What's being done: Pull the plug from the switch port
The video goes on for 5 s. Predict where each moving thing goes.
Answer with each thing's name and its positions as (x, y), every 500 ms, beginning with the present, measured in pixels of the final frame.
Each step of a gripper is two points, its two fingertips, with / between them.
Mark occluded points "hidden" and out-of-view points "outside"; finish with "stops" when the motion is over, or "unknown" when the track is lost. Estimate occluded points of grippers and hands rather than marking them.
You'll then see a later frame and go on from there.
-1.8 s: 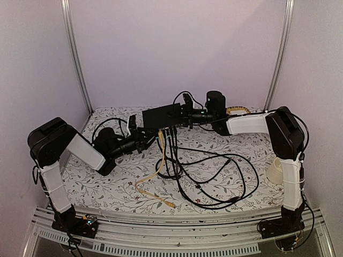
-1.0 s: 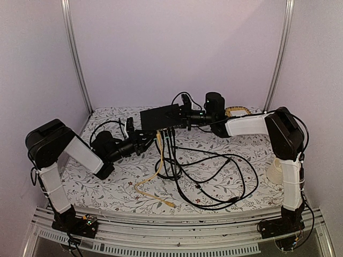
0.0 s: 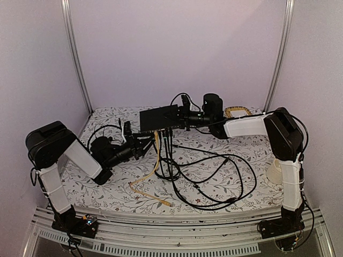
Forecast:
black network switch: (159, 119) (160, 119) (160, 119) (160, 120) (161, 120) (162, 123) (162, 124) (161, 124) (169, 111) (176, 106) (180, 113)
yellow ethernet cable: (150, 175) (151, 175) (151, 175) (151, 175) (151, 175) (152, 176) (152, 176) (152, 176) (155, 160) (160, 155) (166, 164)
black ethernet cable: (202, 170) (202, 170) (202, 170) (202, 170) (202, 170) (202, 170) (202, 170) (202, 170) (200, 170) (196, 167) (188, 162)
coiled black cable: (167, 164) (167, 164) (167, 164) (167, 164) (167, 165) (168, 166) (168, 166) (168, 166) (169, 157) (171, 154) (177, 159)
black ethernet cable: (208, 172) (208, 173) (208, 173) (208, 173) (209, 173) (209, 174) (210, 174) (210, 174) (212, 167) (210, 164) (204, 165)
black ethernet cable: (193, 164) (193, 164) (193, 164) (193, 164) (194, 165) (194, 165) (194, 165) (194, 165) (196, 156) (200, 153) (206, 157)
robot's left gripper: (155, 139)/(154, 135) (151, 138)/(150, 134) (154, 137)/(153, 134) (154, 136)/(153, 133) (154, 135)/(154, 133) (155, 138)/(155, 136) (155, 139)/(155, 137) (155, 139)/(155, 138) (156, 143)/(156, 142) (144, 138)/(143, 137) (126, 122)/(125, 121)
robot's right gripper: (165, 115)/(166, 118) (165, 115)/(166, 119) (165, 117)/(166, 120) (165, 117)/(166, 120) (166, 117)/(167, 120) (166, 119)/(167, 123) (166, 120)/(167, 124) (167, 120)/(168, 124) (175, 107)/(175, 111) (182, 104)/(182, 108) (186, 110)/(186, 115)

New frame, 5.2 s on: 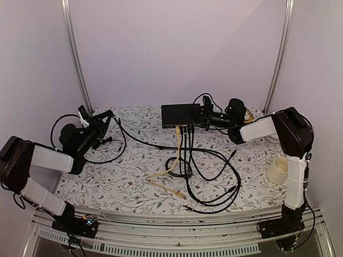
black network switch: (181, 116) (187, 121) (203, 115) (223, 102) (230, 97) (235, 97) (240, 97) (243, 80) (238, 75) (232, 82) (231, 87)
yellow ethernet cable: (168, 168) (174, 172) (186, 166) (201, 151) (207, 143) (209, 141) (212, 139) (218, 121) (215, 118) (209, 130) (209, 136)
black ethernet cable: (185, 160) (164, 153) (153, 147) (145, 141) (134, 136) (125, 136) (114, 139) (120, 151) (128, 162) (128, 167) (128, 167)
coiled black cable: (179, 161) (184, 166) (195, 161) (207, 149) (208, 144) (206, 138) (207, 134) (222, 121) (223, 122) (216, 134) (218, 138)
black ethernet cable: (202, 165) (192, 169) (192, 167) (196, 159) (194, 153) (195, 156) (199, 157) (211, 140) (216, 132) (216, 136) (217, 138)
black ethernet cable: (208, 160) (209, 161) (214, 159) (221, 152) (222, 145) (222, 141) (223, 139) (231, 126) (235, 124) (233, 132) (234, 136)
robot's left gripper: (111, 113)/(111, 112) (86, 117)/(87, 115) (66, 107)/(67, 106) (52, 105)/(54, 103) (32, 92)/(34, 90) (1, 69)/(3, 67) outside outside (36, 72)/(36, 72) (104, 97)/(112, 96) (110, 135)/(120, 134)
robot's right gripper: (188, 111)/(187, 115) (191, 116)/(191, 119) (209, 112)/(209, 116) (229, 99)/(229, 103) (237, 92)/(238, 96) (240, 94)/(241, 98) (245, 94)/(247, 97) (248, 78)/(250, 81) (240, 70)/(240, 73) (237, 78)/(238, 81) (237, 84)/(237, 87)

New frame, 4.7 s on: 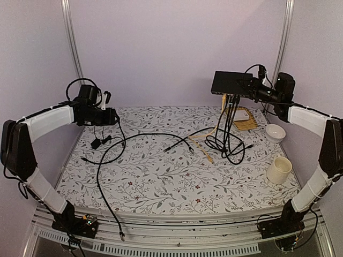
black network switch: (232, 84) (230, 90) (228, 90) (227, 91) (227, 91) (223, 92) (211, 96) (200, 99) (181, 103) (169, 105) (162, 108)
yellow ethernet cable: (209, 132) (208, 138) (207, 139) (207, 139) (206, 140) (204, 141) (195, 148) (188, 151) (168, 156) (157, 158) (151, 160)
black ethernet cable: (128, 167) (128, 167) (128, 167) (129, 167) (133, 150) (119, 126) (126, 140) stops
coiled black cable: (218, 136) (218, 140) (216, 141) (216, 141) (215, 141) (213, 143) (204, 149) (197, 151) (181, 155) (172, 156) (166, 157)
black ethernet cable: (217, 137) (217, 139) (217, 139) (216, 139) (215, 140) (214, 141) (210, 145) (207, 147) (194, 150) (186, 150) (181, 151)
black ethernet cable: (233, 134) (235, 137) (235, 138) (234, 138) (234, 138) (232, 140) (225, 145) (218, 148) (202, 152) (193, 154) (188, 156)
robot's left gripper: (110, 120)/(119, 119) (108, 143)/(119, 142) (104, 149)/(115, 149) (106, 150)/(111, 150) (105, 140)/(105, 140) (83, 102)/(84, 102) (83, 133)/(93, 131) (91, 109)/(100, 105) (130, 119)/(136, 118) (145, 124)/(148, 123) (151, 126)/(153, 125)
robot's right gripper: (238, 81)/(238, 84) (235, 86)/(236, 89) (233, 86)/(234, 90) (233, 87)/(234, 90) (232, 88)/(233, 91) (229, 88)/(230, 91) (217, 93)/(218, 96) (206, 95)/(206, 98) (185, 99)/(185, 102) (171, 103)/(171, 106) (168, 104)/(168, 108)

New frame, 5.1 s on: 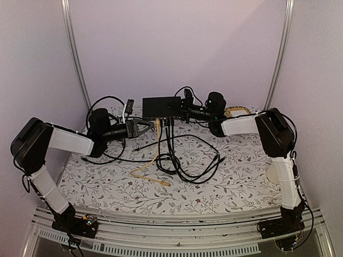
black network switch: (162, 108) (162, 108) (161, 106) (162, 104) (162, 105) (163, 107) (164, 107) (165, 108) (166, 108) (176, 109) (186, 110)
yellow ethernet cable: (151, 160) (151, 160) (150, 159) (147, 157) (147, 157) (148, 158) (148, 158) (145, 158) (136, 153) (119, 142) (102, 130)
coiled black cable: (166, 157) (166, 157) (166, 156) (165, 155) (165, 155) (165, 155) (165, 155) (165, 155) (165, 155) (167, 153) (169, 150)
black ethernet cable: (181, 152) (181, 151) (181, 150) (180, 150) (180, 150) (180, 151) (180, 152) (181, 152) (181, 152) (186, 154) (190, 155)
black ethernet cable: (188, 156) (188, 156) (188, 155) (187, 154) (186, 154) (187, 155) (187, 155) (188, 156) (189, 156) (193, 157) (198, 158)
robot's left gripper: (152, 126)/(154, 125) (155, 123)/(156, 122) (156, 121)/(157, 119) (155, 117)/(156, 115) (155, 119)/(156, 117) (156, 119)/(156, 119) (156, 120)/(156, 120) (155, 121)/(155, 121) (155, 123)/(155, 122) (142, 117)/(142, 117) (112, 94)/(113, 94)
robot's right gripper: (168, 105)/(167, 109) (167, 104)/(167, 108) (167, 103)/(167, 107) (167, 102)/(167, 106) (167, 103)/(167, 107) (167, 105)/(167, 108) (168, 105)/(168, 109) (170, 106)/(170, 109) (171, 105)/(171, 109) (177, 100)/(178, 104) (191, 106)/(192, 110)

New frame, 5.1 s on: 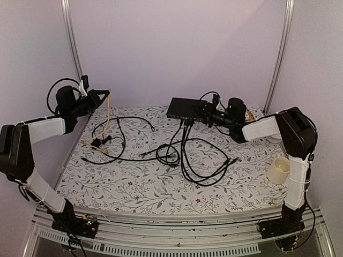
black network switch: (187, 110) (187, 112) (179, 106) (168, 107) (165, 107) (162, 110) (162, 112) (161, 114) (158, 114) (159, 115) (159, 117)
yellow ethernet cable: (100, 128) (122, 142) (129, 140) stops
coiled black cable: (169, 150) (174, 151) (172, 150) (167, 156) (166, 156) (164, 158) (165, 159) (164, 160) (161, 160) stops
black ethernet cable: (191, 155) (193, 157) (192, 154) (185, 153) (184, 153) (183, 154) (182, 155) (181, 155) (179, 156) stops
black ethernet cable: (199, 158) (201, 160) (198, 157) (192, 156) (191, 156) (188, 157) (188, 158) (187, 159) (184, 160) stops
robot's left gripper: (109, 93)/(109, 93) (112, 115)/(116, 111) (123, 111)/(126, 106) (142, 113)/(141, 108) (149, 114)/(147, 109) (152, 113)/(151, 109) (154, 116)/(153, 113) (152, 118)/(151, 115) stops
robot's right gripper: (193, 106)/(193, 110) (193, 109)/(194, 112) (185, 101)/(185, 105) (174, 103)/(174, 107) (171, 103)/(172, 107) (168, 105)/(168, 109) (167, 108)/(168, 111) (175, 109)/(175, 113) (185, 98)/(184, 103) (182, 105)/(182, 110) (181, 108)/(180, 114)

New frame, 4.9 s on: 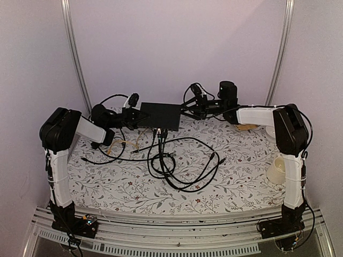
black network switch: (159, 117) (159, 118) (159, 118) (160, 119) (162, 120) (163, 118) (163, 122) (163, 119) (163, 116) (165, 114) (166, 114)
robot's left gripper: (151, 118)/(150, 116) (151, 119)/(150, 117) (151, 119)/(150, 117) (151, 119)/(150, 117) (154, 121)/(153, 119) (155, 118)/(154, 116) (154, 122)/(152, 119) (147, 120)/(145, 115) (146, 123)/(143, 119) (156, 129)/(154, 125) (159, 128)/(158, 125)
robot's right gripper: (181, 108)/(180, 113) (180, 110)/(180, 115) (175, 112)/(175, 118) (173, 112)/(173, 117) (169, 110)/(170, 115) (167, 116)/(168, 119) (168, 120)/(168, 123) (168, 116)/(169, 119) (169, 113)/(170, 116) stops

